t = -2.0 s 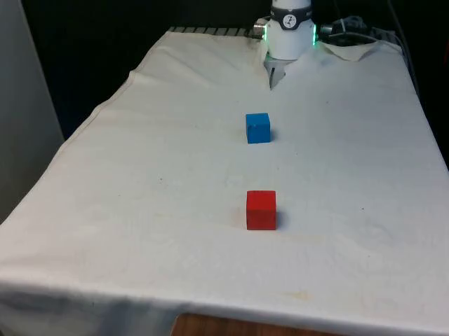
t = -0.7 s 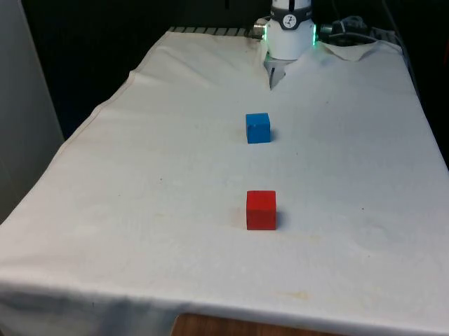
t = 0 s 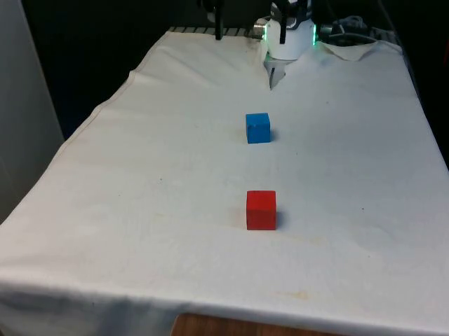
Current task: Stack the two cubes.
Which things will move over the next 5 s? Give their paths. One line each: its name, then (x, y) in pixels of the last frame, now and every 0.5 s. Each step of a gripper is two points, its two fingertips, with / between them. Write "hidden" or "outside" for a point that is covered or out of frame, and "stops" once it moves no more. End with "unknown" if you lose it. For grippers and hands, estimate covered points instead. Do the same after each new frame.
robot gripper: (218, 39)/(282, 43) (219, 76)/(282, 81) (222, 102)/(284, 108) (226, 121)/(287, 126) (230, 143)/(290, 144) (235, 162)/(295, 161) (239, 181)/(297, 178) (241, 197)/(298, 192) (237, 204)/(293, 200) (240, 211)/(286, 208) (244, 209)/(282, 207)

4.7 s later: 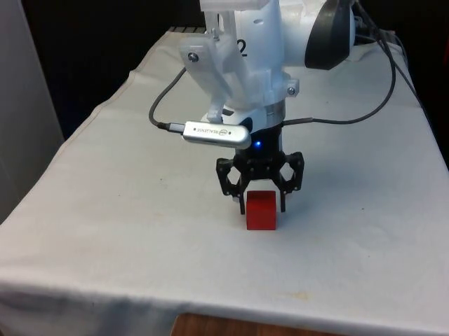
red cube: (261, 210) (263, 204) (264, 197) (265, 181) (267, 161) (269, 142) (270, 124) (272, 109) (274, 94) (274, 86) (273, 84)
robot gripper: (243, 213)/(283, 211) (245, 207)/(282, 205) (247, 201)/(281, 199) (248, 186)/(283, 183) (250, 165)/(284, 162) (252, 146)/(286, 142) (254, 129)/(287, 124) (256, 113)/(289, 109) (259, 99)/(290, 94) (259, 90)/(289, 86) (258, 88)/(288, 83)

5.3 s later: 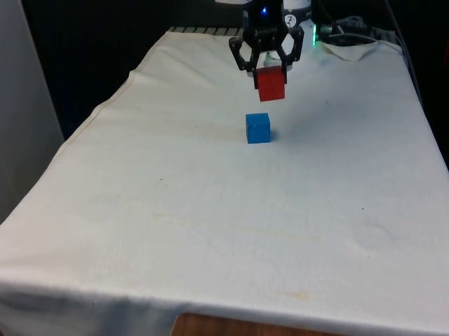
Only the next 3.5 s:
red cube: (271, 83) (269, 83) (267, 90) (259, 102) (255, 109) stops
robot gripper: (256, 88)/(286, 83) (255, 87)/(284, 83) (253, 94)/(281, 90) (246, 104)/(273, 101) (241, 112)/(268, 109) (241, 112)/(268, 109) (236, 103)/(272, 99) (232, 94)/(276, 90)

